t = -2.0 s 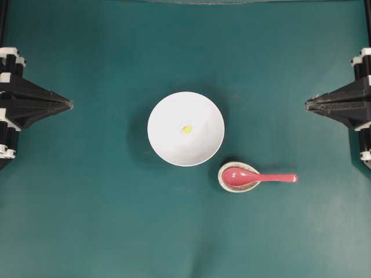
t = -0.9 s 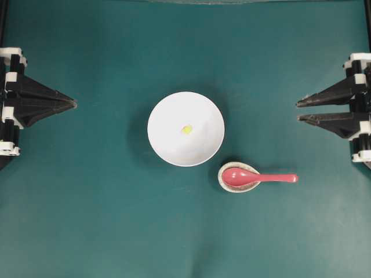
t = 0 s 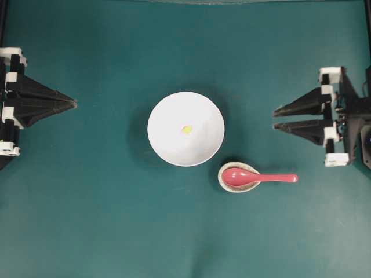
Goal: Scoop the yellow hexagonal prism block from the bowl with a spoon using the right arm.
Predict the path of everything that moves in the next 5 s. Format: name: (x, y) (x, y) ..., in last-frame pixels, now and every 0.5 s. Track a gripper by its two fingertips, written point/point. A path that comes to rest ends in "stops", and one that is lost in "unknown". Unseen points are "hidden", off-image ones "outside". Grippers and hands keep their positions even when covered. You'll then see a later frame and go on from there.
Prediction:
robot's right gripper: (280, 134)/(278, 105) (276, 154)/(274, 126) (285, 168)/(281, 140) (279, 183)/(275, 150) (273, 190)/(270, 157) (267, 191)/(265, 159) (269, 192)/(266, 160) stops

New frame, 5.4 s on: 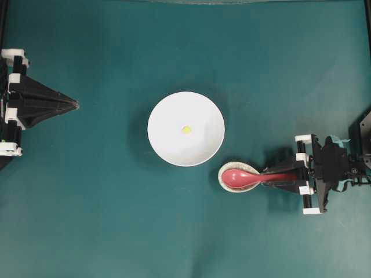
red spoon: (257, 178) (257, 177) (254, 169) (238, 144) (224, 129) (226, 129) (219, 130) (212, 131) (209, 131) (205, 130) (195, 129)
yellow hexagonal prism block: (187, 130) (187, 130) (187, 130) (187, 130) (187, 130) (187, 130) (187, 130) (187, 130) (186, 129) (183, 128) (173, 125)
robot's right gripper: (268, 187)/(266, 167) (269, 188)/(267, 167) (266, 182)/(264, 161) (248, 156)/(247, 135) (236, 138)/(235, 116) (235, 137)/(234, 115) (236, 139)/(237, 118) (224, 139)/(224, 119) (223, 136)/(225, 116) (218, 138)/(220, 118) (208, 138)/(210, 118)

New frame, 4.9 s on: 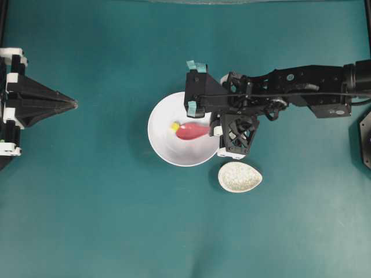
red spoon: (197, 130) (189, 127) (183, 124) (182, 122) (187, 118) (196, 111) (201, 108) (202, 107) stops
yellow hexagonal prism block: (175, 126) (167, 122) (162, 120) (166, 121) (170, 117) (177, 110) (182, 106) (183, 105) stops
robot's right gripper: (210, 138)/(212, 119) (201, 135)/(203, 116) (196, 133)/(198, 113) (194, 131)/(196, 111) (199, 129)/(200, 109) (211, 123)/(212, 100) (220, 119)/(222, 96) stops

